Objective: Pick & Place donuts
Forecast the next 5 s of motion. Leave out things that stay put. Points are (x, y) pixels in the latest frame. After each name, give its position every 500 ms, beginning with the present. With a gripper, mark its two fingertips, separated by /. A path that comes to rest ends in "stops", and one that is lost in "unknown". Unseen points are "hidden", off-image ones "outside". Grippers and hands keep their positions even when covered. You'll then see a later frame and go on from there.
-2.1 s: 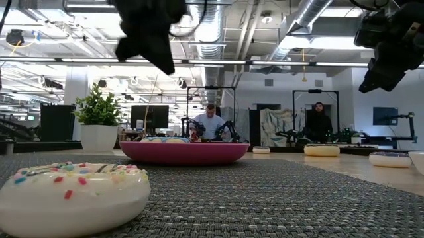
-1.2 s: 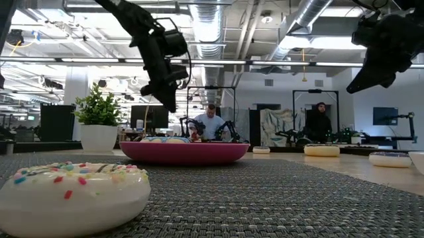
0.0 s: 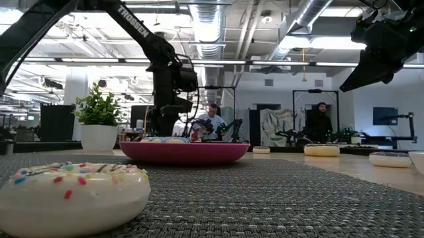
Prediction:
cream-colored donut: hidden hidden hidden hidden (187, 126) (194, 123) (200, 121) (204, 122) (196, 136) (195, 142) (196, 145)
robot's left gripper: (163, 140)/(168, 141) (164, 146)/(169, 147) (164, 146)/(167, 147) (165, 143)/(168, 143) (184, 127)/(188, 127) (198, 126)/(202, 125) (200, 123)/(205, 122) (193, 129)/(199, 128) (188, 137)/(195, 138) (186, 144)/(193, 145) (185, 144)/(195, 145)

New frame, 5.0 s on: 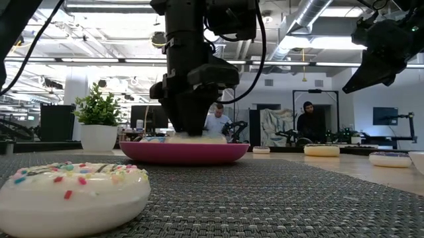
white donut with sprinkles: (74, 199) (74, 199) (74, 199) (74, 199) (74, 199) (74, 199) (74, 199) (74, 199) (73, 199) (77, 195) (88, 168)
robot's left gripper: (185, 144)/(195, 145) (182, 137)/(197, 137) (190, 96)/(202, 90) (175, 67)/(175, 67) (94, 53)/(94, 53) (47, 39)/(47, 39) (41, 45)/(41, 45) (42, 49)/(42, 49) (40, 56)/(40, 56) stops
robot's right gripper: (344, 91)/(344, 91) (344, 91)/(344, 91) (343, 90)/(343, 90) (318, 61)/(318, 61) (266, 30)/(266, 30) (220, 15)/(220, 17) (218, 28)/(209, 77) (164, 46)/(149, 90) (88, 184)/(97, 160) (106, 207)/(109, 176) (103, 194)/(113, 179)

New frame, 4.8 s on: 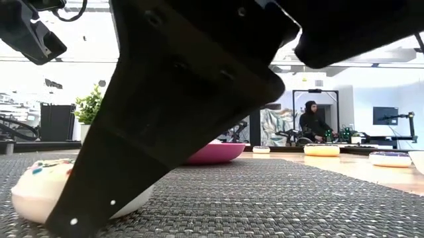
white donut with sprinkles: (83, 191) (96, 133) (236, 108) hidden hidden hidden hidden hidden hidden hidden hidden
robot's left gripper: (42, 56)/(42, 56) (42, 56)/(42, 56) (44, 56)/(44, 56) (50, 51)/(50, 51) (58, 49)/(58, 49) (58, 49)/(58, 49) (58, 49)/(58, 49) (57, 51)/(57, 51) (56, 51)/(56, 51) (56, 51)/(56, 51) (50, 50)/(50, 50)
robot's right gripper: (106, 202)/(112, 180) (113, 134)/(125, 140) (280, 121)/(263, 124) outside outside outside outside outside outside outside outside

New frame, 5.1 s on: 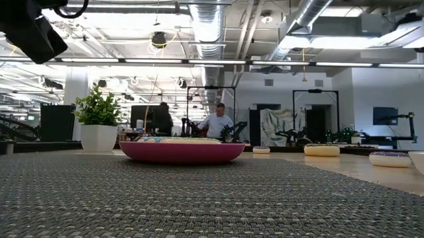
chocolate-frosted donut: (322, 150) (322, 150) (322, 150) (322, 150) (322, 150) (322, 150) (322, 150) (322, 149) (323, 149) (304, 122) (270, 111)
robot's left gripper: (49, 50)/(49, 50) (50, 42)/(50, 42) (70, 41)/(70, 41) (101, 45)/(101, 45) (106, 42)/(106, 42) (101, 34)/(101, 34) (102, 36)/(102, 36) stops
robot's right gripper: outside (221, 28)/(221, 28) (261, 81)/(261, 81) (286, 96)/(286, 97) (290, 98)/(290, 98) (309, 102)/(311, 103) (316, 127)/(329, 127) (321, 148)/(336, 146) (323, 157)/(330, 156) (308, 130)/(313, 130) (251, 79)/(255, 82)

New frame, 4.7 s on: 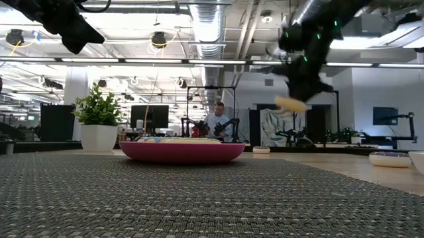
chocolate-frosted donut: (291, 104) (256, 116) (221, 128) (207, 133) (208, 133) (208, 133) (205, 136) stops
robot's left gripper: (104, 38)/(104, 38) (104, 39)/(104, 39) (102, 42)/(102, 42) (102, 41)/(102, 41) (102, 42)/(102, 42) (102, 42)/(102, 42) (102, 42)/(102, 42) (102, 42)/(102, 42) (102, 42)/(102, 42) (96, 36)/(96, 36) (104, 41)/(104, 41)
robot's right gripper: (287, 107)/(291, 108) (229, 79)/(233, 82) (207, 127)/(213, 128) (211, 138)/(218, 140) (211, 138)/(218, 139) (210, 138)/(218, 139) (206, 137)/(222, 140) (212, 128)/(228, 132) (229, 102)/(241, 107) (251, 59)/(251, 59) (340, 68)/(340, 68)

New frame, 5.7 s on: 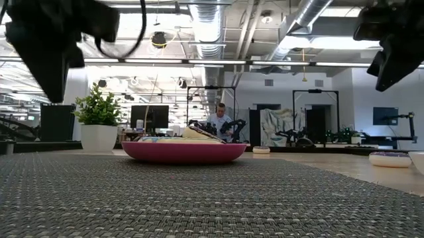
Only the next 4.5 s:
robot's left gripper: (56, 105)/(56, 104) (39, 122)/(38, 118) outside outside outside outside outside outside outside outside
robot's right gripper: (381, 89)/(381, 89) (367, 79)/(367, 79) (361, 79)/(361, 79) (358, 78)/(358, 78) (358, 78)/(358, 78) stops

